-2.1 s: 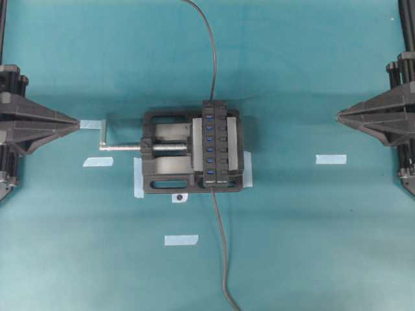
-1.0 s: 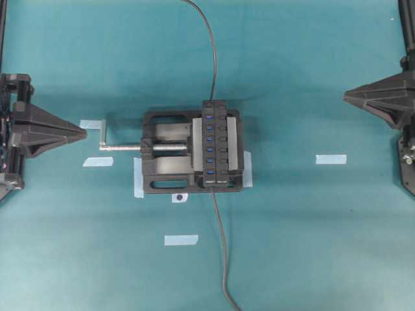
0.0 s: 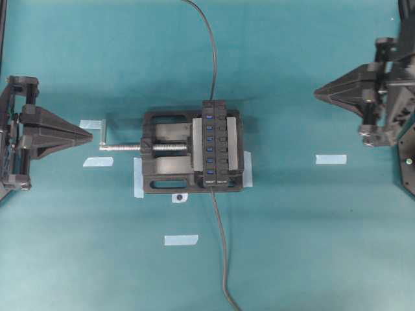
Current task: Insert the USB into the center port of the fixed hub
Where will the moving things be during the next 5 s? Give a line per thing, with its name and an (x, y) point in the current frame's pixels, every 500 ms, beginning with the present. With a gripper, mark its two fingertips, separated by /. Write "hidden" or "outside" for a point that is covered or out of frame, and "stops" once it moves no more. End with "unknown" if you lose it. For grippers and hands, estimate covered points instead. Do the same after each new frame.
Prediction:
right gripper: (314, 92)/(314, 96) (287, 93)/(287, 97) (259, 95)/(259, 98) (238, 98)/(238, 101) (224, 101)/(224, 104) (221, 101)/(221, 104) (220, 97)/(218, 110) (218, 89)/(212, 119) (214, 90)/(207, 117) (210, 93)/(205, 116) (208, 97)/(205, 114)

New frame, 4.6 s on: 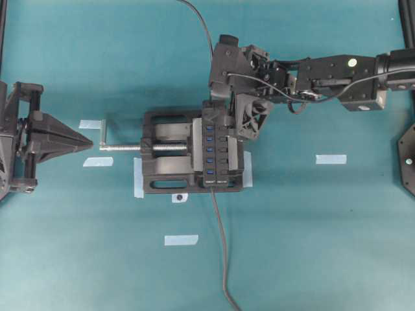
black USB plug with cable: (210, 104) (210, 104) (210, 104) (210, 104) (210, 103) (209, 101) (208, 109) (208, 115) (208, 119) (209, 123) (209, 128)
right gripper: (209, 94)/(204, 116) (208, 98)/(205, 113) (207, 101)/(205, 110) (206, 104)/(206, 109) (206, 102)/(205, 107) (205, 100)/(204, 105) (205, 108)/(204, 113) (204, 115)/(204, 120) (205, 119)/(205, 124) (206, 123)/(205, 128) (207, 129)/(206, 133)

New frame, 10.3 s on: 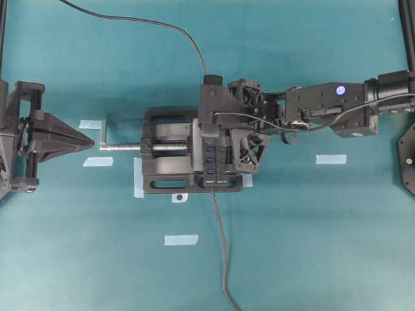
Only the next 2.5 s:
right gripper: (207, 137)/(206, 142) (207, 138)/(207, 144) (207, 138)/(207, 144) (209, 135)/(209, 148) (210, 131)/(209, 146) (211, 127)/(211, 141)

